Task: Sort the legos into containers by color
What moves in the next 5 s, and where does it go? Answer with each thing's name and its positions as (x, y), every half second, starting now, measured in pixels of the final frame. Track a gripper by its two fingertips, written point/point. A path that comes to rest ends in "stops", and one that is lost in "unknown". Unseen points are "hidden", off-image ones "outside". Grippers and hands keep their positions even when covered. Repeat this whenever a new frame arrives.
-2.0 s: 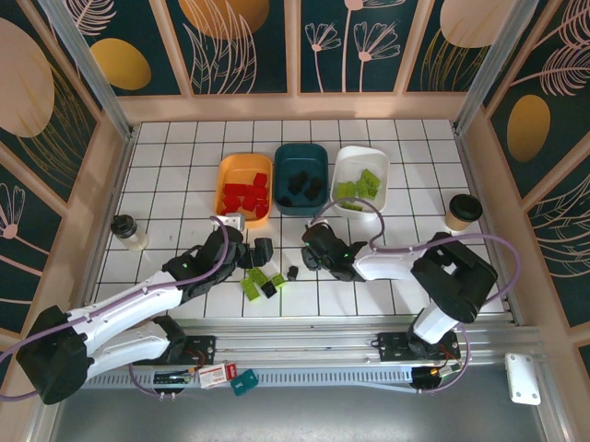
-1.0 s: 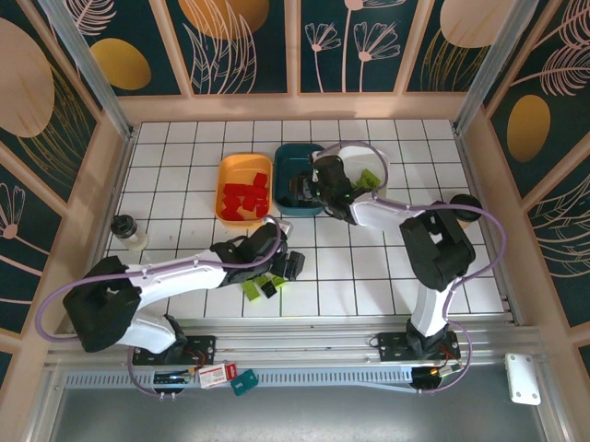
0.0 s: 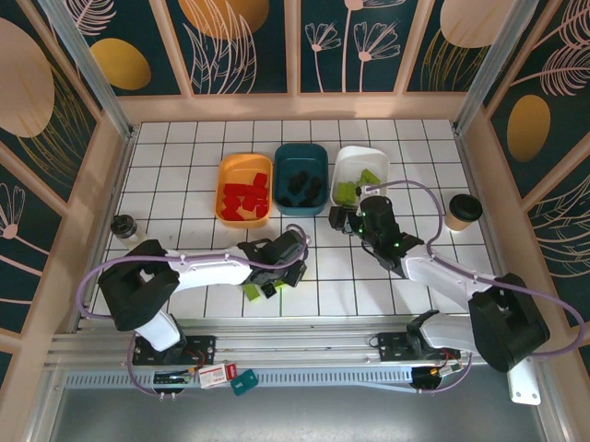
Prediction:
small green lego brick: (277, 281) (277, 281) (277, 281) hidden hidden hidden hidden (303, 248) hidden hidden (360, 198)
robot's left gripper: (294, 266)/(299, 269) (299, 179)/(304, 179) (295, 171)/(319, 172) (258, 191)/(288, 191) (238, 220)/(267, 217) (235, 224)/(265, 221) (235, 224)/(265, 221) (235, 226)/(264, 224) (233, 231)/(263, 227) (230, 236)/(260, 232) (225, 234)/(255, 229)
robot's right gripper: (334, 209)/(354, 210) (339, 223)/(358, 224) (312, 250)/(331, 245) (273, 282)/(291, 269) (273, 281)/(290, 268) (277, 274)/(292, 264) (276, 275)/(292, 264) (287, 270)/(293, 267) (357, 191)/(363, 192) (349, 177)/(368, 181) (273, 236)/(292, 227)

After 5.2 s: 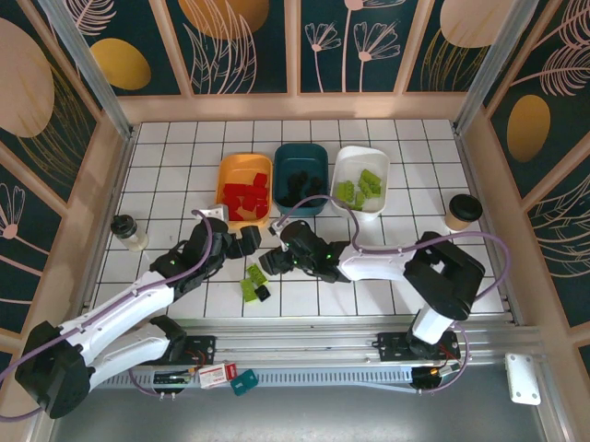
long green lego brick: (257, 275) (257, 275) (258, 278) (277, 275) (297, 276) (313, 282) (333, 241) (349, 197) (353, 188) stops
robot's left gripper: (223, 236)/(254, 231) (219, 243)/(249, 237) (207, 246)/(238, 238) (208, 246)/(239, 239) (208, 246)/(239, 239) (209, 247)/(240, 239) (212, 250)/(243, 243) (217, 256)/(248, 250) (234, 270)/(258, 268) (237, 276)/(257, 275) (237, 286)/(254, 286)
robot's right gripper: (264, 257)/(283, 246) (256, 262)/(274, 251) (245, 268)/(262, 255) (275, 259)/(291, 250) (274, 266)/(294, 255) (297, 268)/(308, 263) (317, 235)/(325, 232) (352, 175)/(361, 176) (333, 180)/(352, 181) (331, 199)/(350, 198) (323, 219)/(342, 216)

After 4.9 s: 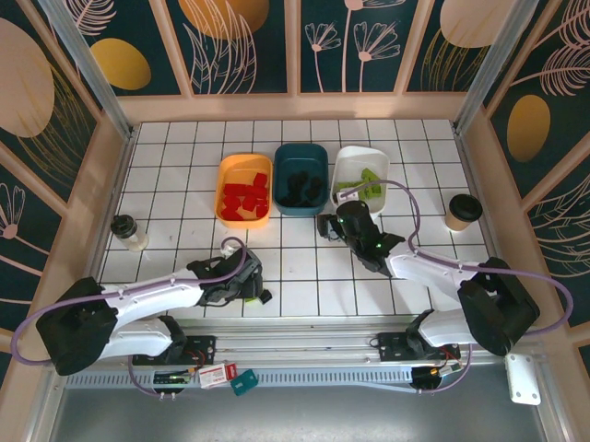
small black lego brick: (265, 296) (265, 296) (265, 296) (265, 296) (265, 296) hidden hidden hidden hidden hidden (285, 179)
long green lego brick: (248, 290) hidden hidden hidden (345, 196) (345, 197) (345, 197) (345, 197) (345, 197) hidden (345, 197)
robot's left gripper: (237, 286)/(256, 286) (238, 285)/(248, 285) (264, 233)/(273, 233) (336, 179)/(344, 180) (331, 169)/(357, 167) (258, 179)/(289, 176) (210, 219)/(240, 210) (207, 222)/(238, 212) (204, 225)/(235, 215) (198, 224)/(231, 212) (179, 192)/(211, 179)
robot's right gripper: (323, 216)/(342, 213) (321, 226)/(340, 222) (336, 221)/(356, 220) (350, 222)/(370, 223) (332, 236)/(354, 233) (279, 279)/(296, 265) (257, 300)/(270, 283) (262, 287)/(268, 280) (290, 178)/(299, 176) (295, 173)/(319, 169) (330, 189)/(362, 188)

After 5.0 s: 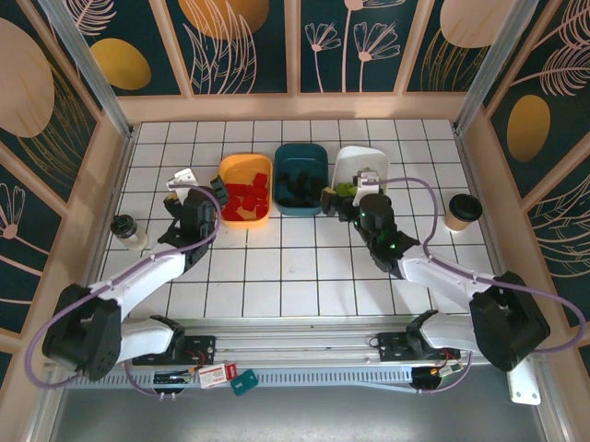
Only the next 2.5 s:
robot's left gripper: (179, 193)/(211, 179) (155, 193)/(188, 184) (154, 206)/(187, 200) (149, 207)/(182, 198) stops
robot's right gripper: (329, 189)/(361, 187) (359, 176)/(393, 182) (390, 178)/(424, 187) (409, 201)/(440, 210) (403, 197)/(435, 204) (406, 196)/(438, 204)

